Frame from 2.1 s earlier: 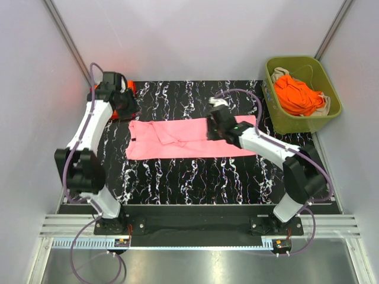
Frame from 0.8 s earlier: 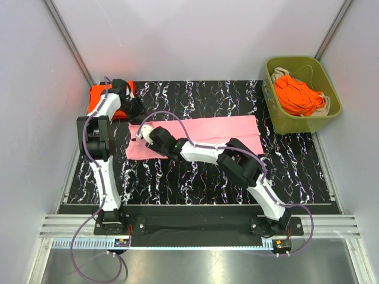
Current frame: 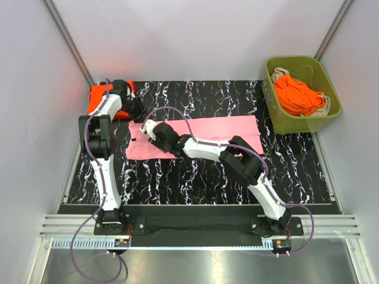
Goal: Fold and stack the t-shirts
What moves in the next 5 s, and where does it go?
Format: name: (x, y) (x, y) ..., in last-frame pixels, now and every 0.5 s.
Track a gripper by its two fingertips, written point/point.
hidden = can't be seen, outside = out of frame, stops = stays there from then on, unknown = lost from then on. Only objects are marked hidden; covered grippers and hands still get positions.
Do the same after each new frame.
robot's left gripper: (148, 121)/(152, 117) (150, 120)/(152, 117) (146, 122)/(150, 119) (146, 123)/(151, 119) (149, 123)/(151, 121) (147, 125)/(149, 124) (146, 118)/(149, 116) (154, 124)/(157, 122) (154, 126)/(157, 124) (155, 122)/(160, 119) (146, 137)/(150, 135)
robot's right gripper: (162, 144)/(166, 138) (165, 140)/(165, 140) (168, 137)/(168, 137) (169, 135)/(169, 135) (168, 136)/(168, 136) (169, 140)/(169, 140) (168, 137)/(169, 136) (171, 136)/(171, 136) (178, 143)/(179, 142) (181, 140)/(183, 138) (199, 129)/(204, 128)

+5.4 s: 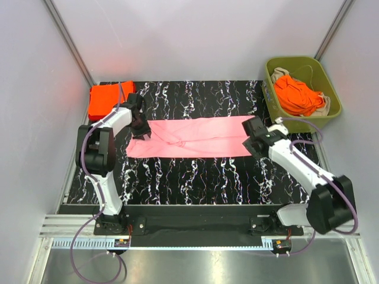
pink t-shirt: (194, 137) (194, 137) (194, 137) (195, 138) (201, 144) (205, 142) (207, 138) (210, 135) stops
robot's left gripper: (145, 139)/(150, 137) (145, 140)/(150, 138) (145, 140)/(150, 138) (146, 139)/(151, 137) (156, 133)/(161, 131) (163, 120)/(168, 118) (179, 99)/(184, 96) (208, 147)/(215, 145) (233, 172)/(241, 169) (241, 179)/(248, 176) (244, 179)/(249, 176)
robot's right gripper: (250, 146)/(255, 153) (262, 151)/(265, 158) (261, 151)/(263, 156) (263, 156)/(263, 156) (267, 173)/(268, 175) (270, 153)/(273, 160) (269, 140)/(273, 145) (264, 140)/(269, 145) (269, 144)/(275, 149) (272, 147)/(278, 152) (273, 147)/(278, 152)

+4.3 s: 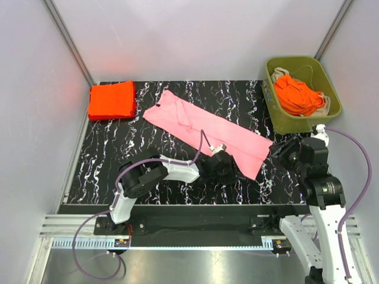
pink t-shirt: (210, 135) (210, 135) (210, 135) (210, 135) (210, 135) (210, 135) (207, 139) (204, 146) (203, 148) (203, 148) (207, 146)
robot's left gripper: (237, 180)/(244, 177) (243, 179)/(249, 176) (244, 178)/(250, 176) (244, 178)/(249, 175) (245, 177)/(249, 174) (247, 176)/(247, 176) (232, 184)/(232, 184) (206, 201)/(211, 199) (176, 147)/(178, 146) (168, 121)/(168, 121) (174, 114)/(174, 114)
robot's right gripper: (271, 147)/(277, 151) (272, 147)/(278, 152) (273, 147)/(279, 152) (274, 147)/(279, 152) (275, 147)/(281, 152) (276, 148)/(281, 153) (274, 148)/(279, 153) (265, 152)/(270, 157) (262, 148)/(268, 152) (261, 146)/(266, 150) (259, 143)/(264, 148)

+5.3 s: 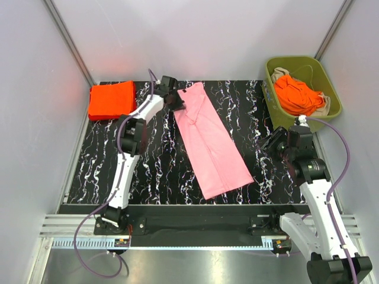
pink t-shirt: (212, 144) (215, 143) (215, 143) (215, 143) (215, 143) (214, 143) (208, 146) (201, 150) stops
robot's left gripper: (184, 108)/(184, 108) (193, 108)/(197, 106) (191, 119)/(197, 117) (191, 187)/(198, 187) (202, 194)/(208, 193) (201, 196)/(202, 196) (186, 199)/(186, 199) (168, 199)/(176, 199) (185, 193)/(190, 194) (189, 195)/(195, 196) (193, 197)/(193, 197)
robot's right gripper: (258, 142)/(263, 147) (258, 142)/(263, 146) (257, 142)/(263, 146) (257, 145)/(263, 149) (257, 146)/(263, 151) (257, 147)/(263, 151) (250, 160)/(255, 164) (242, 168)/(247, 172) stops

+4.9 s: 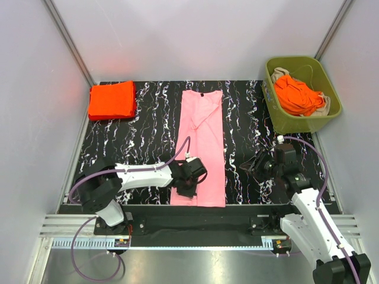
robot's left gripper: (192, 196)/(192, 196) (195, 195)/(195, 195) (198, 194)/(198, 194) (200, 183)/(205, 184) (197, 172)/(202, 172) (199, 173)/(204, 173) (190, 163)/(195, 162) (183, 166)/(188, 166) (176, 150)/(181, 149) (184, 111)/(188, 110) (188, 114)/(191, 113)
robot's right gripper: (241, 166)/(245, 170) (242, 167)/(246, 171) (242, 168)/(246, 171) (238, 173)/(238, 173) (225, 192)/(225, 192) (224, 198)/(224, 198) (224, 195)/(224, 195) (221, 202)/(221, 202) (217, 194)/(217, 194) (217, 129)/(217, 129) (215, 111)/(215, 111)

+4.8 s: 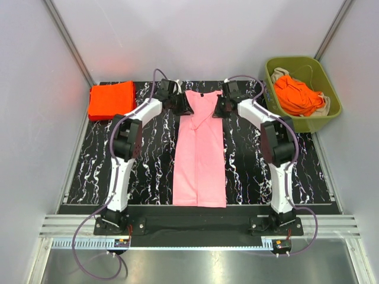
pink t-shirt: (201, 150) (201, 150) (204, 143) (204, 143) (204, 143) (204, 143) (204, 143) (203, 143) stops
robot's left gripper: (190, 113)/(193, 112) (185, 107)/(188, 105) (186, 101)/(188, 99) (177, 95)/(182, 91) (175, 169)/(182, 168) (172, 195)/(180, 194) (178, 193)/(183, 192) (181, 194)/(181, 194) (177, 196)/(177, 196) stops
robot's right gripper: (214, 116)/(214, 116) (213, 107)/(213, 107) (212, 100)/(212, 100) (219, 94)/(221, 95) (229, 147)/(233, 149) (230, 187)/(234, 189) (230, 191)/(234, 193) (228, 194)/(232, 196) (226, 196)/(230, 198) (227, 196)/(227, 196) (229, 198)/(229, 198)

